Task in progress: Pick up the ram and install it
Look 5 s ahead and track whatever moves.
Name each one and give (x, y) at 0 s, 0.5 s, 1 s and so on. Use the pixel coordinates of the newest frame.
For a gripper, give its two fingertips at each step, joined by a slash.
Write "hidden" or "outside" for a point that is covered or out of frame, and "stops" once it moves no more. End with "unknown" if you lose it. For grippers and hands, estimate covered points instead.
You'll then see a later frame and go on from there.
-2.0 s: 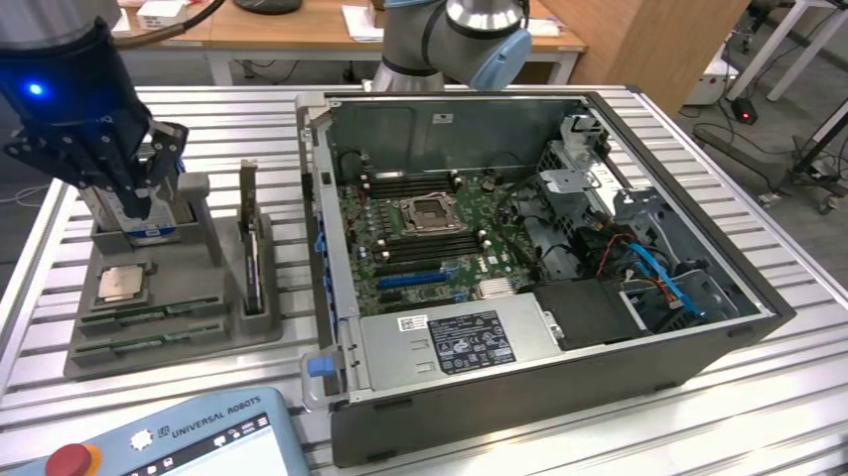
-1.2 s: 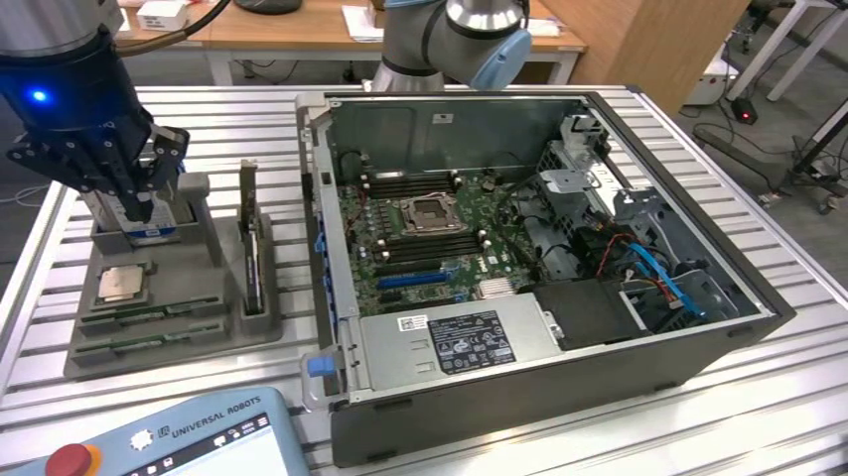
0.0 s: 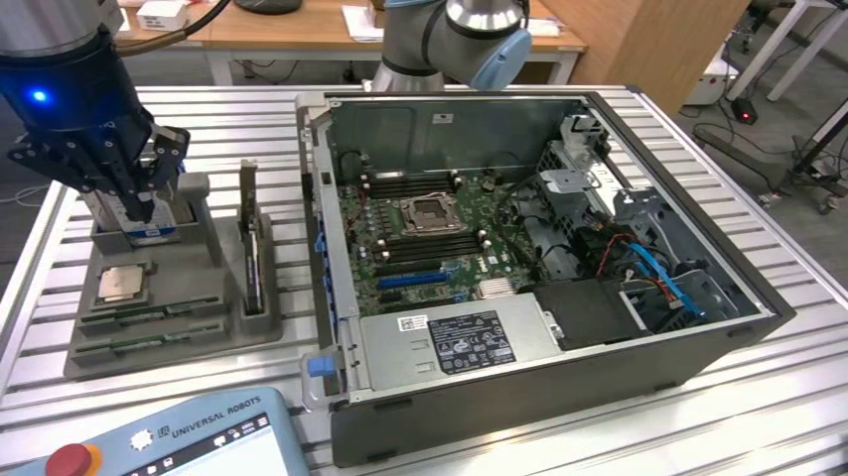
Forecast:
gripper: (144, 214)/(143, 214) (144, 214)/(144, 214) (144, 214)/(144, 214) (144, 215)/(144, 215) (146, 219)/(146, 219) (148, 224)/(148, 224) (148, 224)/(148, 224) (148, 224)/(148, 224) (148, 224)/(148, 224) (159, 224)/(137, 225) (163, 223)/(134, 225)

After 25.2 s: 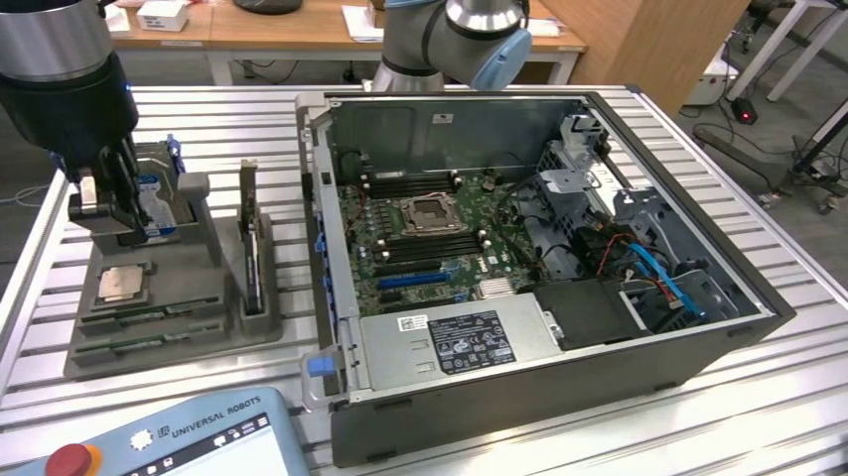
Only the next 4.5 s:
gripper: (135, 227)/(134, 241) (135, 230)/(133, 245) (134, 235)/(132, 250) (133, 243)/(131, 258) (131, 250)/(130, 266) (130, 259)/(128, 275) (128, 267)/(126, 284) (128, 271)/(127, 288) stops

